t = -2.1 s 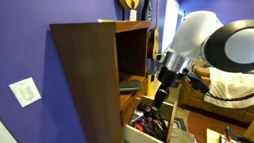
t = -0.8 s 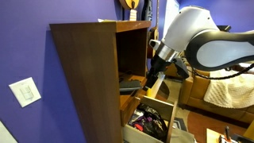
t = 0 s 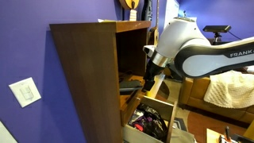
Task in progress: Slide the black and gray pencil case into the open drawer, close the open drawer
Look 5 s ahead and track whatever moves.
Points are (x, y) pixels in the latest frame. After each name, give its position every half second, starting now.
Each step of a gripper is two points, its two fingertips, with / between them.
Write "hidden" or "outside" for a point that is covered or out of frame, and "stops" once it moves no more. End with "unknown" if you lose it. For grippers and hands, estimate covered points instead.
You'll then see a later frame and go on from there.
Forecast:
black and gray pencil case: (128, 86) (128, 86) (128, 86) (127, 87) (129, 86) (136, 87) (145, 88) (153, 90) (159, 92) (161, 93) (164, 90)
gripper: (144, 80)/(144, 91) (138, 77)/(137, 88) (133, 78)/(131, 89) (130, 84)/(129, 91) (132, 85)/(132, 87) (140, 85)/(140, 87) (151, 86)/(151, 88) (160, 87)/(161, 89) (166, 90)/(167, 91) (167, 90)/(168, 92) (170, 88)/(171, 90)

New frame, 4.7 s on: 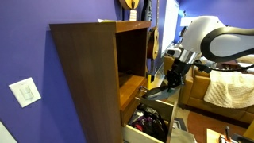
black and gray pencil case: (162, 93) (165, 89) (165, 92) (161, 100) (162, 122) stops
gripper: (168, 90)/(169, 92) (171, 86)/(172, 87) (171, 88)/(172, 90) (168, 93)/(169, 94) (165, 88)/(170, 96) (167, 80)/(172, 90) (176, 81)/(177, 88) (181, 92)/(183, 100) (182, 104)/(184, 114) (181, 108)/(181, 118) (176, 109)/(175, 119)

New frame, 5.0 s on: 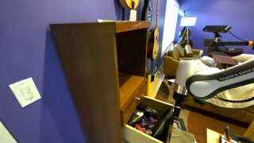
black and gray pencil case: (163, 122) (162, 122) (158, 120) (160, 119) (160, 118) (160, 118) (159, 118) (151, 115) (144, 112) (140, 110) (138, 110)
wooden drawer: (150, 124) (150, 124) (150, 124) (150, 124) (150, 124) (150, 124) (149, 124) (142, 122) (137, 120) (134, 119) (132, 118)
gripper: (176, 109)/(175, 119) (175, 110)/(174, 119) (168, 107)/(165, 116) (169, 104)/(166, 113) (181, 107)/(179, 116) (186, 114)/(186, 124) (176, 112)/(175, 122) (168, 109)/(165, 118) (163, 105)/(159, 113) (159, 102)/(154, 109) (157, 100)/(150, 106)

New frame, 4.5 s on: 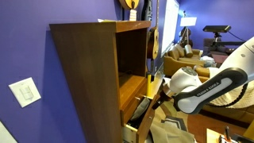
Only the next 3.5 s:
wooden drawer: (133, 119) (132, 118) (130, 117) stops
gripper: (159, 102)/(153, 109) (157, 99)/(150, 106) (154, 98)/(147, 104) (151, 96)/(143, 101) (153, 90)/(145, 94) (159, 83)/(152, 88) (170, 81)/(164, 87) (176, 79)/(171, 86)

